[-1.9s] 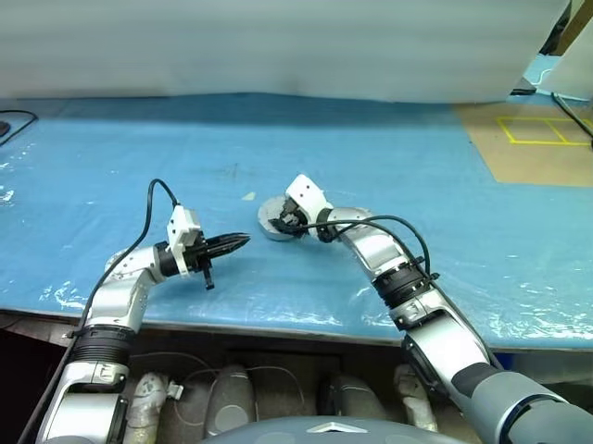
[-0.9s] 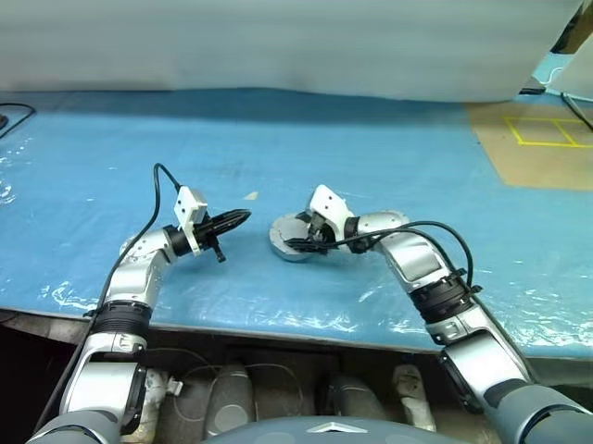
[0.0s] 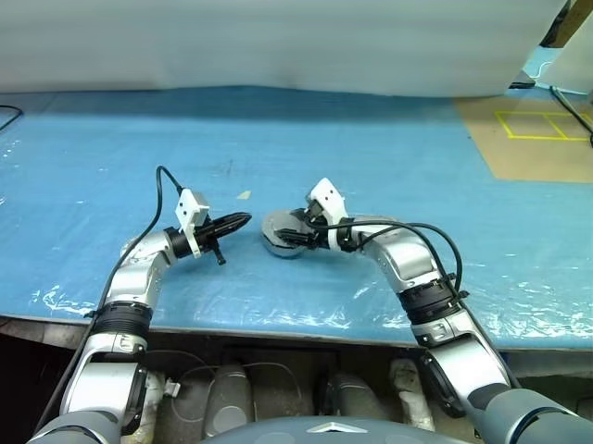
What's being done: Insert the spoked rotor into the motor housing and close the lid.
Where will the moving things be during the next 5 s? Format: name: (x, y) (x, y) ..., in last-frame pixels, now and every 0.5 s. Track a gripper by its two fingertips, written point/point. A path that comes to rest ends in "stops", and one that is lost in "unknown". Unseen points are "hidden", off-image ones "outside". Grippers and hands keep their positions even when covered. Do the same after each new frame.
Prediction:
round gray motor lid: (284, 229) (284, 229) (287, 223) (276, 222) (274, 224) (271, 223) (281, 217) (284, 222) (287, 222) (278, 231) (265, 228)
round metal motor housing: (284, 238) (284, 236) (287, 229) (276, 235) (274, 233) (271, 230) (282, 224) (285, 228) (287, 228) (278, 240) (269, 243)
left gripper: (252, 216)/(249, 214) (252, 216)/(250, 215) (253, 217)/(250, 215) (253, 217)/(250, 215) (250, 217)/(248, 215) (237, 213)/(234, 210) (250, 221)/(248, 218) (264, 219)/(261, 216) (271, 220)/(268, 217) (248, 183)/(246, 182) (242, 192)/(239, 191)
right gripper: (274, 233)/(291, 212) (272, 234)/(288, 213) (276, 225)/(294, 206) (267, 225)/(284, 208) (262, 228)/(279, 208) (259, 229)/(276, 207) (270, 223)/(286, 203) (273, 228)/(290, 206) (275, 228)/(292, 206) (268, 233)/(284, 215) (255, 229)/(271, 214)

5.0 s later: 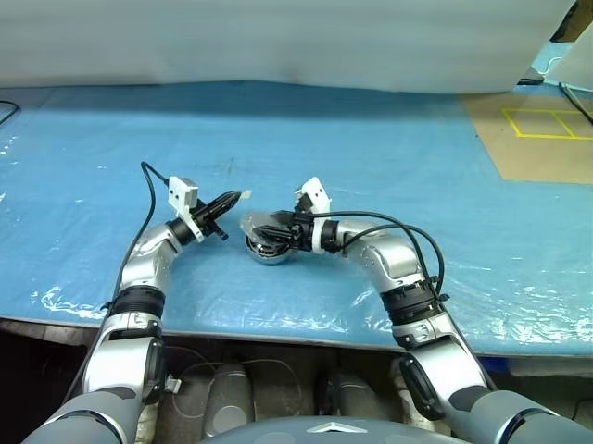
round gray motor lid: (265, 228) (271, 229) (272, 233) (274, 234) (275, 232) (276, 234) (276, 238) (275, 228) stops
left gripper: (242, 192)/(239, 191) (245, 195)/(242, 194) (247, 200)/(244, 198) (249, 219)/(246, 216) (248, 244)/(246, 241) (252, 250)/(249, 247) (253, 251)/(250, 248) stops
right gripper: (255, 229)/(271, 214) (261, 231)/(278, 214) (263, 238)/(277, 215) (265, 240)/(277, 216) (266, 238)/(278, 215) (269, 238)/(281, 216) (269, 247)/(279, 220) (266, 234)/(279, 210) stops

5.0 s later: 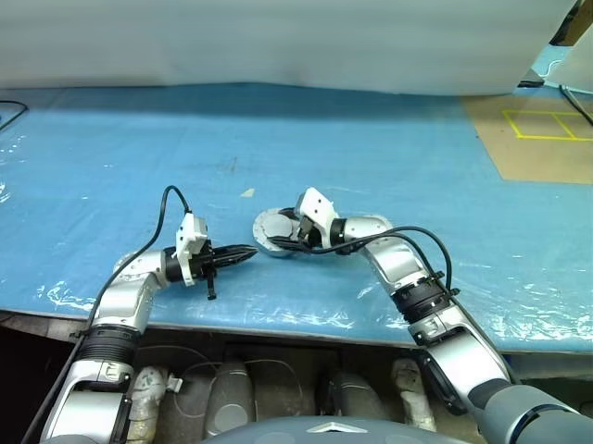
round gray motor lid: (276, 229) (280, 213) (276, 221) (281, 225) (278, 225) (276, 225) (279, 227) (284, 233) stops
left gripper: (258, 251)/(255, 248) (258, 250)/(256, 247) (258, 250)/(256, 247) (259, 251)/(257, 248) (259, 251)/(257, 248) (259, 250)/(257, 247) (252, 233)/(249, 230) (260, 229)/(258, 227) (272, 234)/(270, 231) stops
right gripper: (267, 238)/(279, 212) (269, 216)/(285, 199) (267, 227)/(281, 203) (271, 230)/(285, 207) (267, 231)/(283, 208) (264, 232)/(280, 210) (269, 232)/(283, 209) (275, 241)/(286, 216) (275, 241)/(287, 216) (275, 243)/(289, 217) (278, 236)/(292, 216)

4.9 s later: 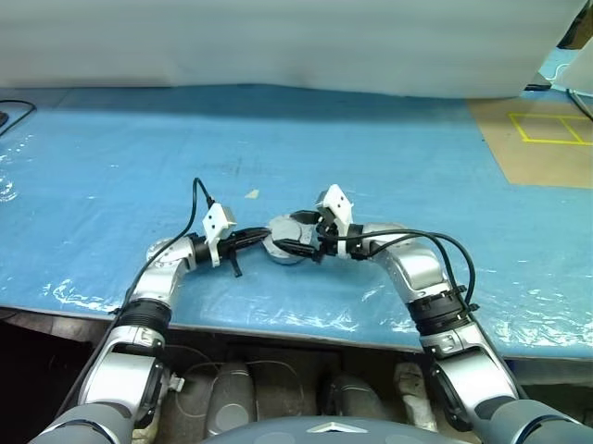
round gray motor lid: (286, 236) (286, 236) (286, 236) (287, 235) (285, 234) (283, 233) (282, 230) (279, 212) (283, 182) (278, 174) (278, 171)
round metal motor housing: (286, 242) (286, 242) (286, 242) (287, 242) (286, 239) (284, 238) (283, 236) (280, 218) (284, 188) (279, 179) (279, 178)
left gripper: (271, 231)/(269, 228) (271, 232)/(268, 229) (270, 233)/(267, 230) (269, 234)/(266, 232) (268, 236)/(265, 234) (267, 237)/(265, 234) (253, 218)/(251, 216) (232, 189)/(230, 193) (241, 187)/(239, 192) (253, 191)/(254, 202) (266, 176)/(265, 189)
right gripper: (273, 241)/(290, 216) (296, 214)/(300, 216) (316, 248)/(321, 251) (295, 240)/(301, 247) (290, 234)/(294, 244) (290, 232)/(294, 242) (289, 225)/(293, 236) (290, 206)/(293, 219) (296, 176)/(297, 190) (292, 166)/(293, 182) (292, 165)/(293, 181)

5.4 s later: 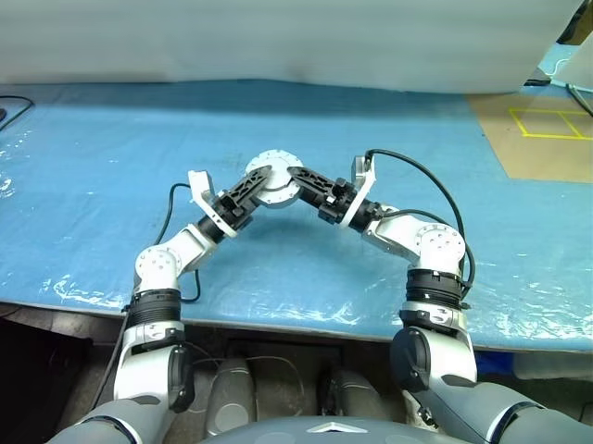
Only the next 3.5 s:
round gray motor lid: (274, 177) (278, 178) (273, 176) (262, 168) (217, 168) (181, 176) (177, 179) (177, 179)
round metal motor housing: (275, 182) (279, 182) (274, 179) (263, 172) (218, 172) (182, 181) (179, 185) (179, 186)
left gripper: (271, 166)/(271, 179) (275, 169)/(274, 182) (271, 167)/(269, 180) (259, 159)/(258, 174) (215, 159)/(217, 172) (175, 165)/(179, 176) (114, 170)/(120, 176) (229, 161)/(208, 161)
right gripper: (287, 168)/(289, 185) (289, 168)/(291, 185) (288, 168)/(291, 186) (285, 166)/(290, 188) (279, 176)/(287, 191) (277, 189)/(286, 198) (273, 196)/(282, 204) (309, 181)/(335, 181)

